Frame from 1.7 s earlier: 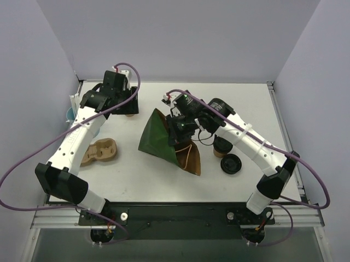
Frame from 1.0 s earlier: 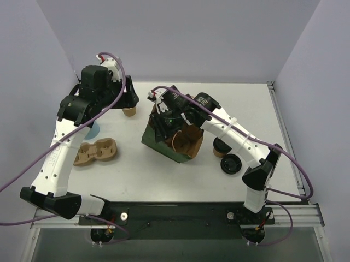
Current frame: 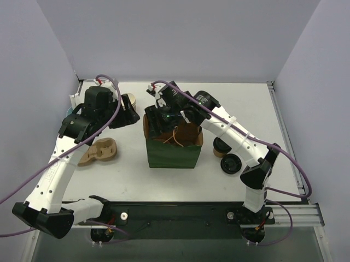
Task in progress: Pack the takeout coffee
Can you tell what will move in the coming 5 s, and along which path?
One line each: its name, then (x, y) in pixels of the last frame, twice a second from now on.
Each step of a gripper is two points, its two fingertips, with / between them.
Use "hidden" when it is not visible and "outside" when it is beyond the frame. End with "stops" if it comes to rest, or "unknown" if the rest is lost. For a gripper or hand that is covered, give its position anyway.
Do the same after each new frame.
green paper bag: (173, 142) (173, 142) (175, 140) (172, 142) (170, 151) (171, 154) (170, 151) (169, 147) (166, 142) (165, 145) (167, 150)
brown pulp cup carrier: hidden hidden (176, 145) (177, 147) (175, 148) (176, 152) (175, 151) (175, 149) (169, 143) (169, 147) (169, 149)
robot's left gripper: (126, 121)/(139, 117) (140, 126)/(148, 124) (151, 123)/(151, 123) (149, 128)/(149, 128) (145, 137)/(145, 137) (146, 142)/(146, 142) (146, 143)/(146, 143) (143, 141)/(143, 141) (138, 132)/(138, 132) (141, 139)/(141, 139) (141, 141)/(141, 141)
robot's right gripper: (149, 137)/(157, 133) (152, 125)/(164, 123) (187, 114)/(199, 115) (195, 119)/(208, 120) (195, 136)/(207, 133) (187, 148)/(197, 141) (185, 135)/(185, 135) (179, 133)/(179, 133) (177, 120)/(177, 120) (178, 128)/(178, 128) (184, 129)/(196, 119)

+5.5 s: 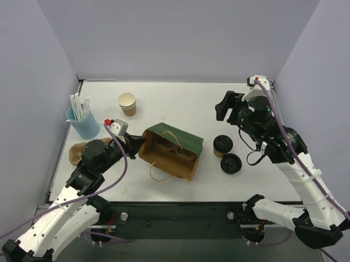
green paper bag: (172, 151) (170, 150) (168, 153) (168, 154) (168, 153) (166, 154) (167, 148) (166, 144) (169, 143) (172, 143) (173, 146)
brown coffee cup with black lid: (222, 146) (222, 146) (222, 146) (222, 146) (222, 146) (223, 145) (217, 115) (176, 123) (170, 126) hidden hidden
robot's left gripper: (146, 138)/(146, 138) (144, 140)/(144, 140) (142, 143)/(142, 143) (143, 142)/(143, 142) (143, 142)/(143, 142) (141, 140)/(141, 140) (142, 137)/(142, 137) (141, 131)/(141, 131) (144, 131)/(144, 131) (147, 130)/(147, 130) (149, 140)/(149, 140)
robot's right gripper: (217, 106)/(233, 107) (218, 129)/(237, 132) (213, 141)/(231, 142) (215, 143)/(232, 142) (216, 144)/(232, 143) (217, 142)/(231, 142) (218, 107)/(233, 106) (181, 129)/(192, 116) (173, 133)/(182, 118) (174, 149)/(180, 132) (177, 155)/(180, 139)

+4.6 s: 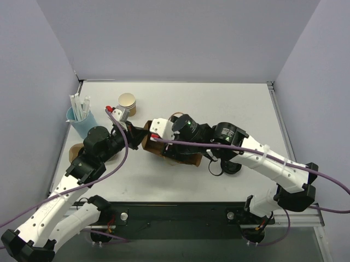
green paper bag: (172, 144) (173, 147) (172, 141) (172, 139) (171, 138) (166, 134) (166, 133) (166, 134) (166, 132) (164, 131) (160, 131)
robot's left gripper: (148, 130)/(148, 130) (149, 142)/(149, 142) (146, 140)/(146, 140) (148, 135)/(148, 135) (147, 138)/(147, 138) (144, 138)/(144, 138) (141, 129)/(141, 129) (142, 132)/(142, 132) (143, 133)/(143, 133) (138, 132)/(143, 133) (130, 126)/(138, 128)
robot's right gripper: (175, 150)/(180, 134) (177, 155)/(180, 139) (178, 148)/(182, 133) (178, 141)/(181, 126) (175, 141)/(175, 126) (174, 134)/(171, 119) (175, 141)/(171, 127) (173, 140)/(170, 126) (175, 131)/(173, 117) (175, 132)/(173, 117) (171, 137)/(170, 122)

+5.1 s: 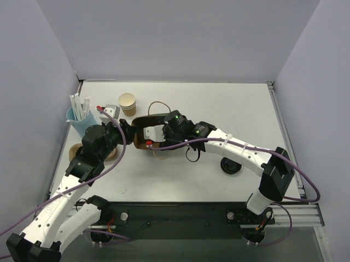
green paper bag: (160, 132) (160, 132) (163, 134) (165, 134) (166, 133) stops
robot's left gripper: (129, 126)/(137, 127) (133, 126)/(133, 126) (142, 132)/(142, 132) (143, 133)/(143, 133) (143, 133)/(143, 133) (144, 133)/(144, 133) (145, 132)/(145, 132) stops
robot's right gripper: (170, 137)/(169, 122) (170, 139)/(169, 125) (171, 135)/(170, 121) (173, 138)/(170, 125) (174, 137)/(171, 124) (177, 133)/(174, 120) (176, 131)/(174, 118) (179, 133)/(176, 119) (179, 132)/(176, 119) (179, 134)/(176, 121) (177, 131)/(175, 118)

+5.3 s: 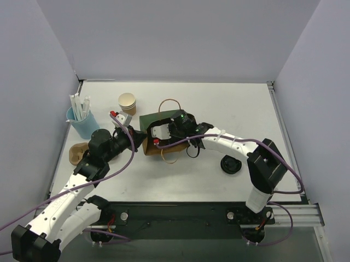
robot's right gripper: (176, 132)/(175, 119) (175, 132)/(174, 119) (173, 130)/(173, 117) (176, 134)/(176, 120) (175, 136)/(176, 122) (167, 137)/(167, 123) (165, 132)/(166, 119) (168, 131)/(169, 118) (173, 137)/(173, 123) (170, 136)/(170, 122) (171, 135)/(172, 121)

